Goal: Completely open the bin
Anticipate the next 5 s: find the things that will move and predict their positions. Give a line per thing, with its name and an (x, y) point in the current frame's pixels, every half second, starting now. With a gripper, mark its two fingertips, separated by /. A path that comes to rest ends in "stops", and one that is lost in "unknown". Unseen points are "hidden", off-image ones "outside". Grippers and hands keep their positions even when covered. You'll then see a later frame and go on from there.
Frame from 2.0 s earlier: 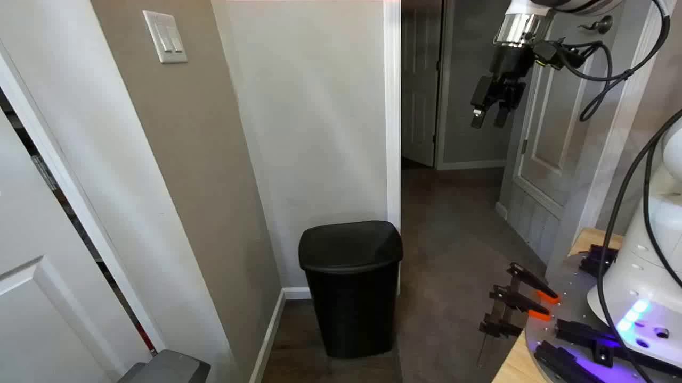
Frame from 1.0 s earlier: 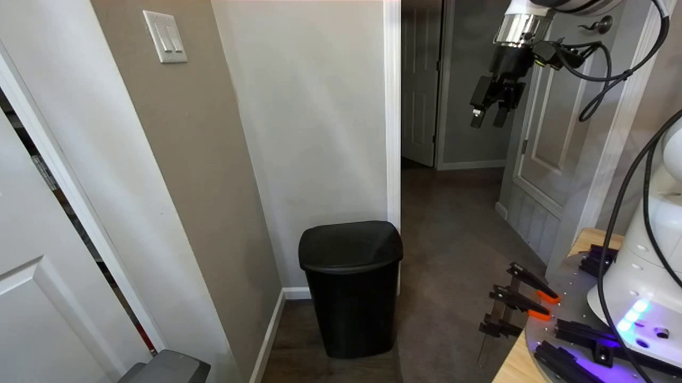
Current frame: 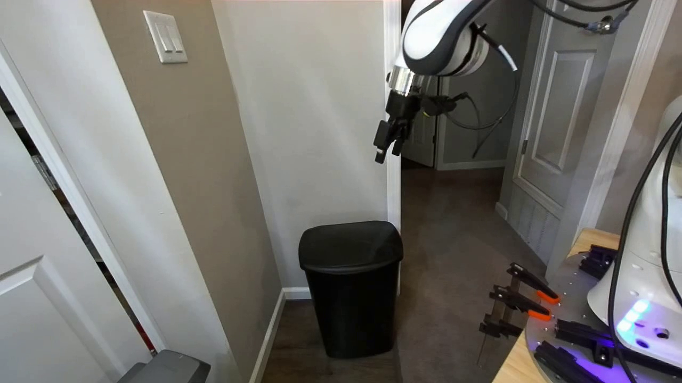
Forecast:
gripper: (396, 154)/(380, 161) (357, 185)/(346, 192) (350, 194)/(340, 202) (350, 193)/(339, 201) (346, 192)/(337, 200) (325, 198)/(319, 210) (318, 215)/(317, 229) (316, 224)/(320, 241) stops

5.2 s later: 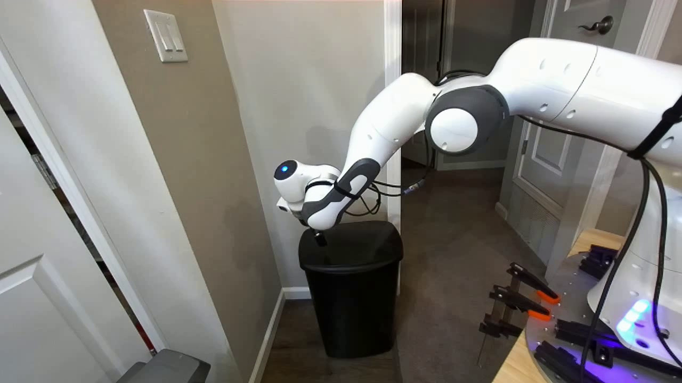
black bin lid: (351, 246) (351, 246) (351, 246) (351, 246) (351, 245) (351, 245) (351, 244) (350, 238) (349, 231) (348, 224) (348, 217)
gripper: (317, 225)/(323, 244) (316, 243)/(323, 264) (322, 256)/(328, 279) (328, 254)/(336, 277) (331, 251)/(340, 274) (335, 257)/(344, 279) (333, 248)/(342, 270) (326, 235)/(338, 257) (329, 222)/(340, 244) (332, 202)/(341, 224) (332, 187)/(340, 209)

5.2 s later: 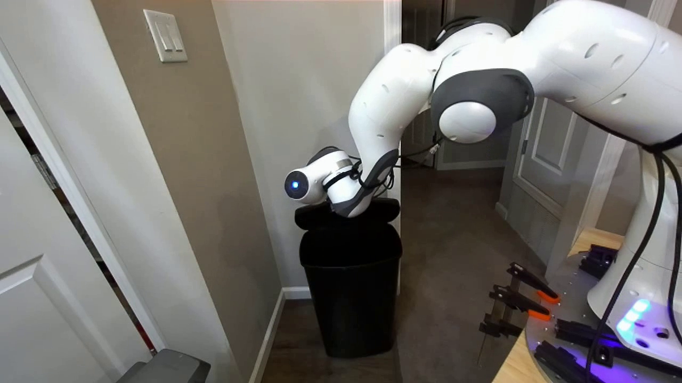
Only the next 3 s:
black bin lid: (347, 214) (347, 209) (346, 204) (345, 197) (344, 192) stops
gripper: (331, 183)/(339, 205) (331, 172)/(336, 194) (332, 165)/(336, 186) (334, 154)/(338, 175) (339, 140)/(343, 160) (338, 141)/(342, 161) (329, 143)/(332, 163)

